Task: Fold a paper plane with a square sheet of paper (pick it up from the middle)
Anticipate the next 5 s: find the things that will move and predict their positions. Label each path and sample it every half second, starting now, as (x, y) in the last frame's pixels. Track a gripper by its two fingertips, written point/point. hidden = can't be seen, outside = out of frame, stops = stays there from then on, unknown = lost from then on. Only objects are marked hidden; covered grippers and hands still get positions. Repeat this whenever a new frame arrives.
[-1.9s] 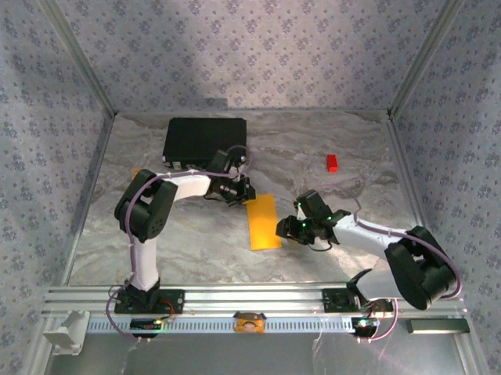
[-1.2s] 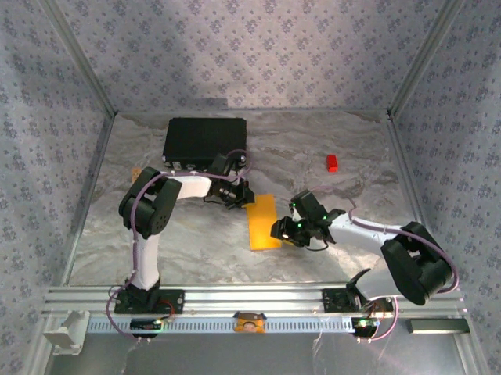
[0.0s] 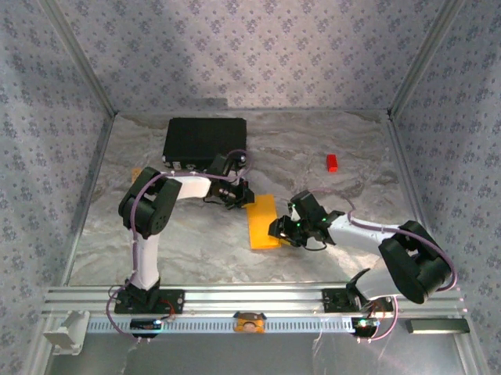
orange folded paper sheet: (263, 221) (263, 221) (264, 222) (264, 221) (266, 218) (267, 216) (268, 216) (268, 216) (267, 215) (268, 215) (271, 214)
robot's left gripper: (255, 204)/(255, 204) (255, 204)/(255, 204) (255, 204)/(256, 204) (254, 202)/(260, 199) (245, 204)/(249, 203) (251, 218)/(260, 222) (267, 233)/(278, 245) (268, 229)/(279, 246) (267, 228)/(276, 242) (271, 233)/(273, 236) (271, 227)/(271, 227)
robot's right gripper: (269, 234)/(279, 239) (268, 223)/(276, 228) (269, 223)/(273, 225) (273, 223)/(273, 224) (272, 217)/(275, 220) (274, 218)/(275, 219) (275, 217)/(277, 219) (276, 217)/(277, 217) (276, 216)/(277, 217) (276, 216)/(278, 217) (286, 210)/(289, 214)

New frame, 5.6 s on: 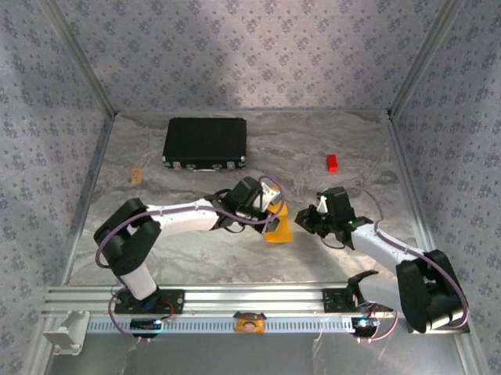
robot's left gripper: (278, 225)/(278, 225) (275, 227)/(276, 227) (272, 225)/(276, 227) (273, 224)/(273, 224) (271, 222)/(271, 222) (264, 223)/(264, 223) (265, 224)/(265, 224) (267, 222)/(267, 222) (267, 223)/(267, 223) (269, 224)/(269, 224) (272, 228)/(272, 228)
robot's right gripper: (295, 220)/(296, 220) (284, 224)/(284, 225) (280, 224)/(280, 225) (280, 225)/(280, 225) (284, 228)/(285, 228) (285, 228)/(286, 228) (282, 229)/(283, 230) (284, 230)/(284, 230) (285, 230)/(285, 230) (285, 228)/(286, 229) (287, 233)/(288, 233)

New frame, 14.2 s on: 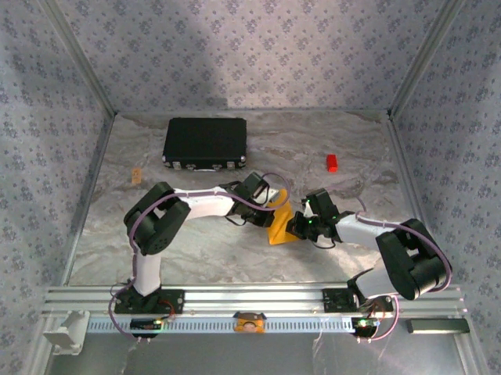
robot's left gripper: (271, 223)/(271, 223) (271, 223)/(271, 223) (271, 223)/(271, 223) (271, 223)/(271, 223) (271, 223)/(271, 223) (271, 223)/(271, 223) (271, 223)/(271, 223) (271, 223)/(271, 223) (271, 223)/(271, 223) (271, 224)/(271, 224) (261, 216)/(269, 218)
robot's right gripper: (287, 230)/(287, 231) (288, 230)/(288, 230) (282, 222)/(283, 222) (279, 223)/(279, 223) (281, 219)/(282, 220) (284, 217)/(285, 217) (289, 215)/(289, 215) (287, 212)/(287, 212) (285, 222)/(285, 222) stops

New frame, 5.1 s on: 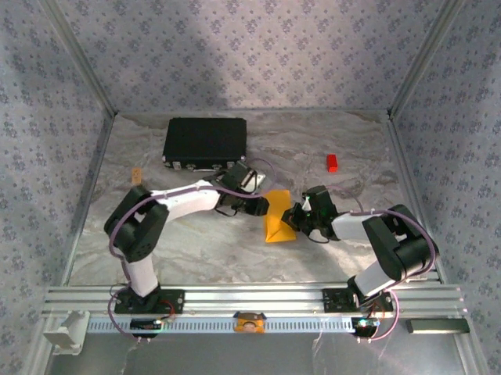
robot's left gripper: (257, 209)/(266, 211) (277, 224)/(277, 224) (278, 232)/(278, 232) (273, 237)/(273, 237) (268, 240)/(268, 240) (260, 241)/(260, 241) (272, 221)/(272, 221) (272, 231)/(272, 231) stops

